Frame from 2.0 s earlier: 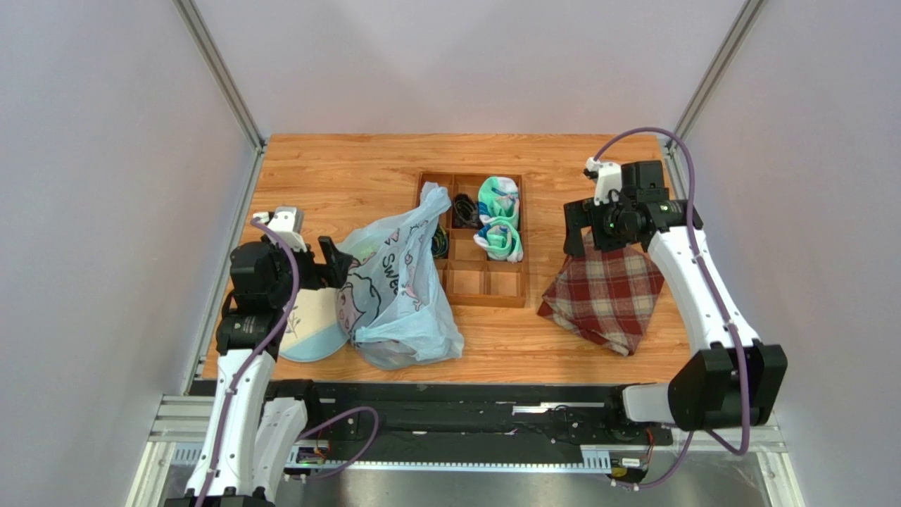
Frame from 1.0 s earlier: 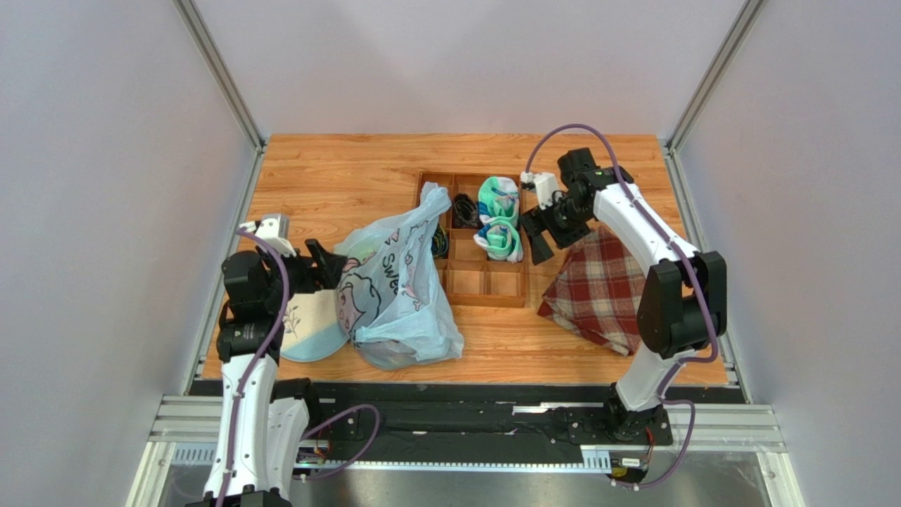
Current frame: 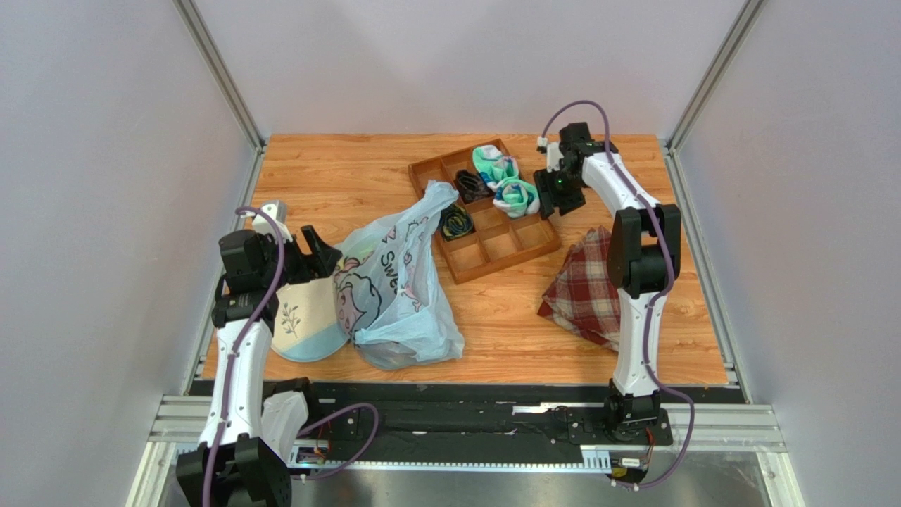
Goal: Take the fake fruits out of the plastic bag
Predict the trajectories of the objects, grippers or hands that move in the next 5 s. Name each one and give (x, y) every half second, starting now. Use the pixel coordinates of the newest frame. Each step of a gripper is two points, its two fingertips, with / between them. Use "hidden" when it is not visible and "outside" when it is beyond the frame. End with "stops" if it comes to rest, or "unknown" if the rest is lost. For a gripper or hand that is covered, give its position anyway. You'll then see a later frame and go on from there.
wooden compartment tray: (483, 210) (511, 208) (511, 206) (513, 191) (532, 190) stops
teal and white rolled socks: (505, 180) (531, 175) (531, 173) (534, 157) (545, 155) stops
black coiled cord: (472, 184) (497, 184) (497, 183) (501, 169) (518, 172) stops
black and yellow rolled band: (455, 221) (489, 221) (489, 219) (495, 206) (525, 208) (525, 208) (525, 208) (525, 208) hidden (525, 208) (525, 208)
robot's left gripper: (309, 258)/(339, 252) (312, 249)/(341, 245) (316, 241)/(345, 239) (317, 242)/(344, 239) (325, 244)/(352, 242) (373, 214)/(401, 225) (427, 178)/(452, 198) (423, 205)/(436, 219) (416, 188)/(416, 188) (394, 197)/(394, 197) (386, 193)/(386, 193)
robot's right gripper: (546, 218)/(562, 214) (591, 199)/(618, 199) (513, 290)/(514, 289) (515, 258)/(516, 258) (543, 243)/(545, 242) (588, 316)/(592, 314) (573, 278)/(598, 262) (544, 253)/(574, 238) (490, 268)/(508, 244) (410, 327)/(404, 289) (388, 354)/(375, 318)

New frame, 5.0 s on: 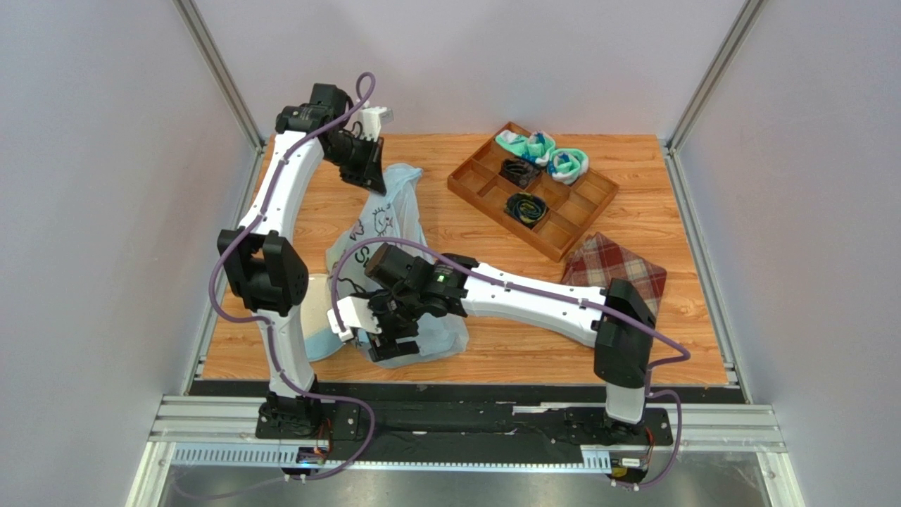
light blue plastic bag: (396, 277) (396, 259) (411, 124) (436, 243) (439, 253) (439, 254) (438, 237) (430, 239) (431, 242) (436, 241) (440, 239)
bunch of red lychees: hidden hidden hidden (463, 259) (459, 260) (461, 261) (468, 233) hidden (474, 239) stops
green round fruit: hidden hidden (402, 108) (399, 250) (410, 261) (414, 254) hidden hidden hidden hidden (419, 261)
bunch of dark grapes: hidden hidden (423, 112) (433, 250) (437, 256) (438, 255) (436, 232) (432, 231) (439, 236) (442, 239) (442, 245)
yellow fruit: hidden hidden (389, 111) hidden (390, 254) (395, 244) hidden hidden hidden hidden hidden
robot's left gripper: (385, 192)/(385, 192) (379, 167)/(379, 167) (364, 108)/(364, 108) (373, 257)/(373, 257) (361, 260)/(385, 261) (375, 244)/(375, 244) (373, 237)/(373, 237) (331, 178)/(362, 177) (291, 166)/(297, 164) (291, 183)/(291, 183) (297, 192)/(297, 192)
robot's right gripper: (387, 355)/(375, 322) (387, 277)/(387, 277) (465, 127)/(465, 127) (530, 304)/(531, 276) (491, 268)/(494, 237) (455, 261)/(455, 250) (469, 222)/(469, 212) (431, 249)/(433, 218) (375, 318)/(374, 316) (354, 329)/(354, 329) (348, 318)/(348, 318)

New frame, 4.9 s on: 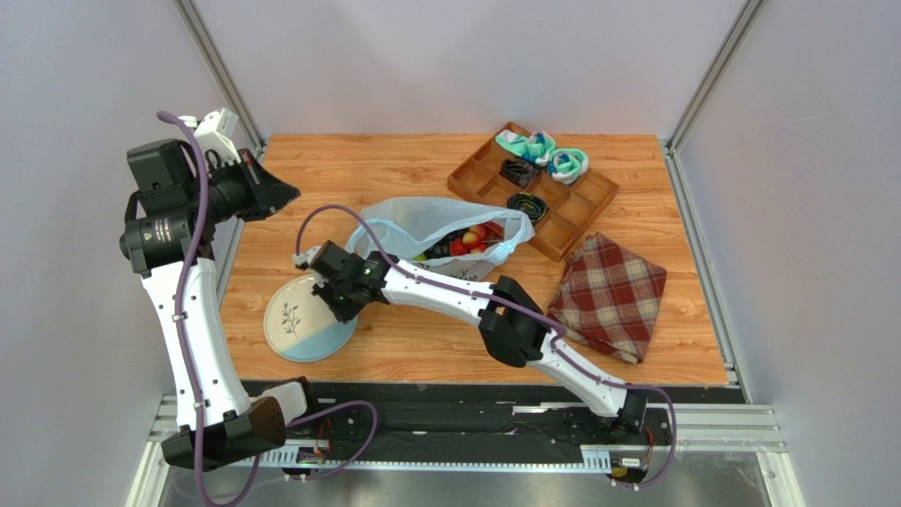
cream and blue plate: (311, 317) (325, 319) (407, 332) stops
robot's left gripper: (297, 190)/(297, 190) (299, 193)/(299, 193) (305, 196)/(308, 195) (352, 232)/(371, 233) (381, 236)/(410, 241) (404, 227)/(404, 227) (359, 239)/(359, 239) (368, 239)/(368, 239) (367, 236)/(367, 236) stops
robot's right gripper: (341, 318)/(341, 318) (371, 318)/(371, 318) (449, 331)/(449, 331) (439, 261)/(464, 224) (492, 236)/(526, 212) (521, 256)/(531, 249) (528, 253)/(548, 231) (484, 254)/(483, 245) (486, 250)/(482, 232) (482, 243)/(480, 222) (472, 226)/(472, 216)

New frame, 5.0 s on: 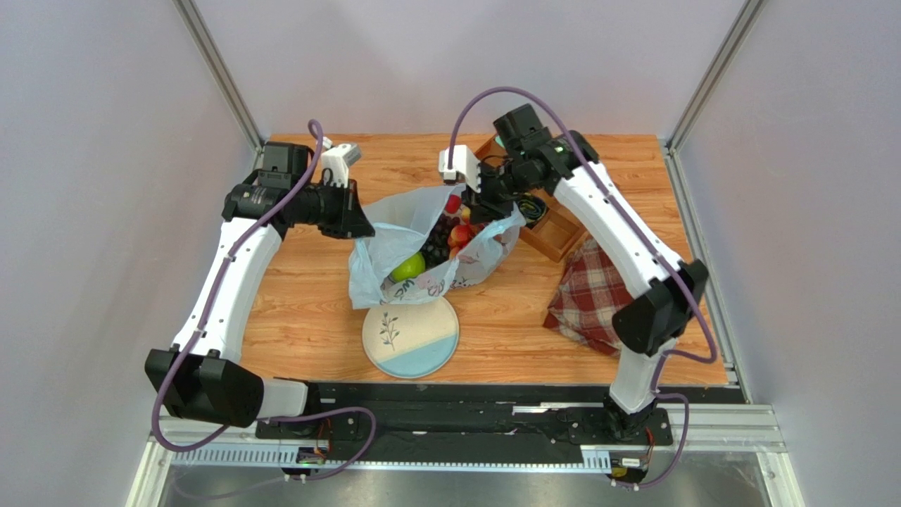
light blue plastic bag: (431, 246) (420, 240) (418, 233) (419, 225) (420, 225) (420, 226) (420, 226) (420, 231) (424, 246) (434, 249) (434, 248)
bunch of red lychees: (463, 227) (434, 301) (396, 346) (395, 369) (366, 333) (381, 343) (394, 343) stops
bunch of dark grapes: (438, 242) (439, 230) (438, 223) (439, 224) (442, 225) (442, 224) (442, 224) hidden (436, 243) (449, 245) (449, 248)
robot's left gripper: (373, 232)/(373, 232) (372, 218)/(372, 218) (360, 201)/(360, 201) (362, 194)/(362, 194) (363, 197)/(363, 197) (364, 202)/(364, 202) (364, 203)/(364, 203) (367, 208)/(367, 208) (368, 224)/(368, 224) (374, 235)/(374, 235) (375, 236)/(375, 236)
robot's right gripper: (471, 220)/(472, 210) (434, 276)/(431, 261) (387, 320)/(384, 307) (380, 341)/(378, 330) (366, 316)/(365, 305) (382, 327)/(382, 316) (383, 326)/(382, 307) (399, 265)/(400, 231) (445, 258)/(446, 252) (514, 273)/(516, 264) (455, 247)/(454, 238)

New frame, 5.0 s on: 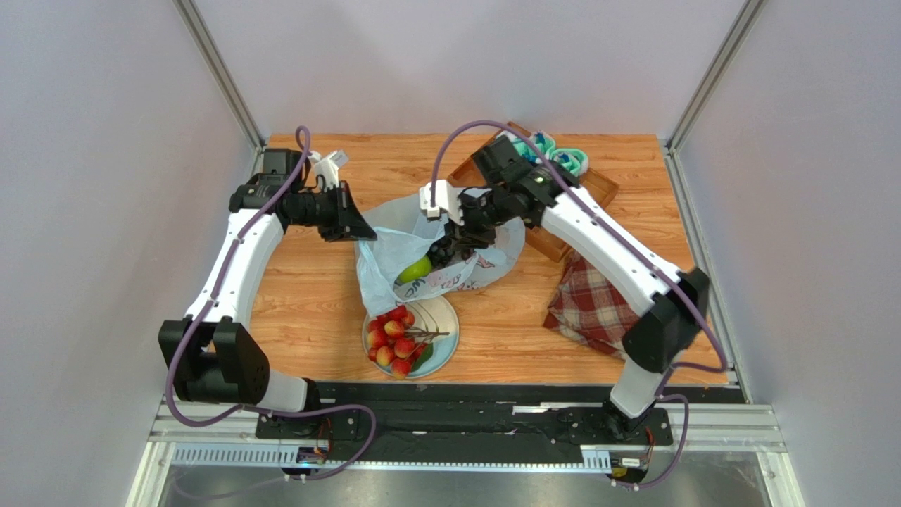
light blue plastic bag: (434, 248) (432, 248) (431, 247) (428, 256) (421, 259) (414, 266) (410, 268) (409, 268) (410, 267) (410, 265) (417, 252)
bunch of dark grapes: (449, 248) (446, 248) (444, 247) (442, 249) hidden hidden (438, 251) (440, 251) (441, 252) (441, 248) (431, 238)
robot's left gripper: (375, 236)/(375, 236) (372, 240)/(372, 240) (370, 238)/(370, 238) (362, 274)/(362, 274) (359, 298)/(359, 298) (363, 315)/(363, 315) (364, 314)/(364, 314) (361, 309)/(361, 309) (360, 308)/(360, 308) (361, 296)/(361, 296) (359, 267)/(359, 267)
robot's right gripper: (455, 247)/(454, 238) (421, 276)/(422, 250) (410, 272)/(425, 245) (392, 280)/(422, 264) (395, 283)/(430, 269) (390, 284)/(422, 271) (391, 282)/(422, 263) (418, 285)/(422, 247) (417, 292)/(413, 256) (417, 278)/(414, 240) (454, 241)/(455, 213)

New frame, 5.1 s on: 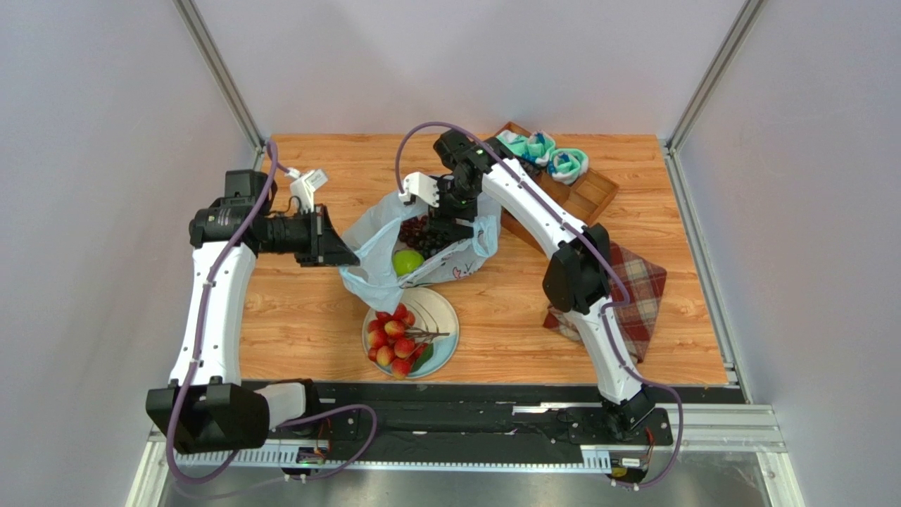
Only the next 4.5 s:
light blue plastic bag: (420, 248) (420, 243) (421, 238) (436, 236) (497, 234) (505, 249) (504, 249) (502, 251) (496, 252) (491, 255)
green round fruit: (407, 262) (406, 263) (408, 262) (407, 262) hidden hidden (479, 249) stops
bunch of dark grapes: (428, 235) (429, 234) (435, 235) (434, 234) hidden (533, 255) (519, 247) hidden hidden (509, 255)
robot's left gripper: (358, 261)/(358, 261) (358, 244)/(358, 244) (378, 242)/(378, 242) (379, 230)/(379, 230) (441, 247)/(441, 247) (461, 227)/(461, 227) (450, 210)/(450, 210) (448, 215)/(448, 215) (447, 216)/(447, 216) (447, 225)/(447, 225)
robot's right gripper: (456, 240)/(456, 212) (479, 202)/(485, 170) (494, 202)/(516, 186) (482, 196)/(482, 196) (576, 228)/(576, 228) (552, 228)/(567, 205) (505, 236)/(507, 231) (499, 239)/(500, 233) (479, 236)/(480, 234) (500, 272)/(499, 257)

